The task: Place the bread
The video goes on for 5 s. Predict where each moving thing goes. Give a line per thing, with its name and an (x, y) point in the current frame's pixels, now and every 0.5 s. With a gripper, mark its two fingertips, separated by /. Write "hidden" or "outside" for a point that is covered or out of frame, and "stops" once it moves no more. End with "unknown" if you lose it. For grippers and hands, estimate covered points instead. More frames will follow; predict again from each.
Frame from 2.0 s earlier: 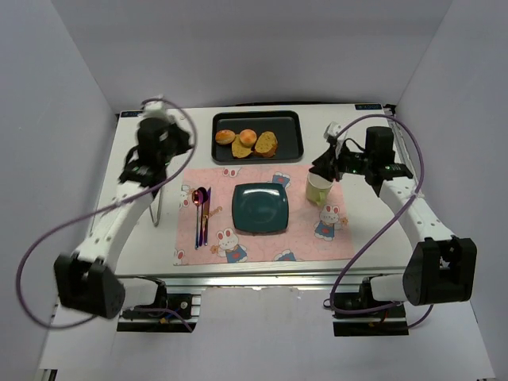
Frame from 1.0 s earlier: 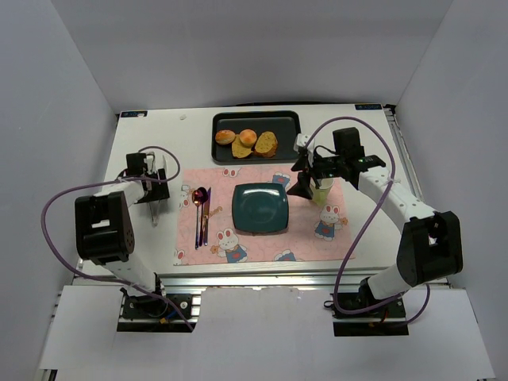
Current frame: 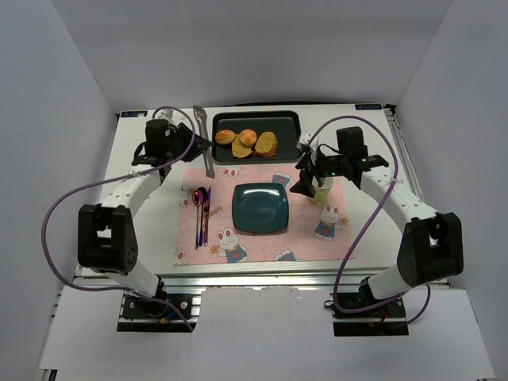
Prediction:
metal tongs: (204, 141) (217, 148) (226, 151) (230, 148) (232, 150) (230, 153) (226, 191) (227, 216) (227, 202) (215, 178) (215, 162)
round bun: (248, 137) (248, 137) (248, 137) (248, 137) (248, 137) (247, 138) (252, 169) (255, 200) stops
robot's left gripper: (206, 147)/(210, 143) (223, 151)/(229, 145) (225, 160)/(233, 154) (229, 154)/(236, 147) (231, 157)/(238, 150) (235, 153)/(236, 152) (228, 194)/(228, 193) (228, 227)/(234, 223) (224, 212)/(232, 208) (215, 184)/(220, 181) (217, 159)/(223, 155)
robot's right gripper: (290, 189)/(296, 168) (295, 185)/(303, 164) stops

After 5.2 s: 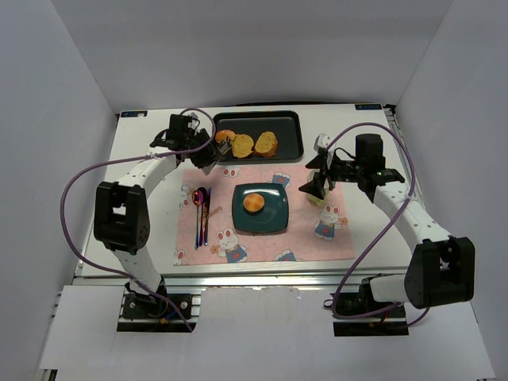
metal tongs: (217, 156) (218, 159) (219, 160) (222, 159) (226, 158) (236, 164) (243, 195) (242, 206) (241, 193) (240, 163) (241, 150)
thin bread slice: (242, 146) (242, 146) (242, 146) (244, 144) (249, 140) (264, 140) (278, 179) (276, 198) stops
robot's left gripper: (217, 161)/(224, 157) (217, 164)/(224, 160) (218, 165)/(226, 161) (221, 168)/(226, 165) (228, 153)/(230, 151) (241, 176)/(244, 175) (238, 207)/(241, 206) (239, 211)/(247, 209) (238, 193)/(245, 192) (238, 154)/(244, 151) (242, 152)/(249, 149)

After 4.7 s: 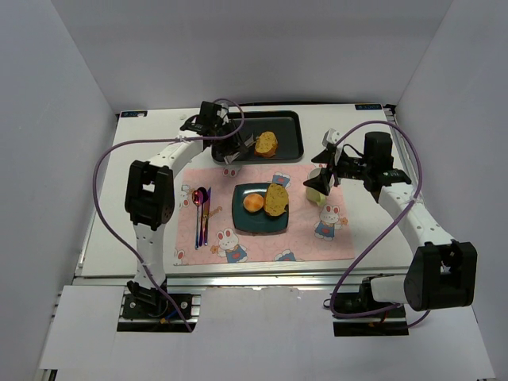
metal tongs: (240, 149) (241, 150) (241, 155) (241, 160) (240, 143) (235, 180) (231, 205) (229, 213) (222, 199) (190, 179) (161, 183)
thick bread slice: (266, 144) (265, 144) (264, 144) (264, 143) (263, 122) (265, 154) (263, 182) (263, 195) stops
robot's left gripper: (241, 153)/(247, 150) (240, 155)/(248, 152) (239, 160)/(247, 158) (242, 164)/(245, 163) (242, 146)/(244, 145) (234, 191)/(236, 190) (232, 214)/(234, 213) (228, 219)/(236, 217) (224, 200)/(228, 199) (182, 185)/(184, 185) (157, 196)/(166, 196)

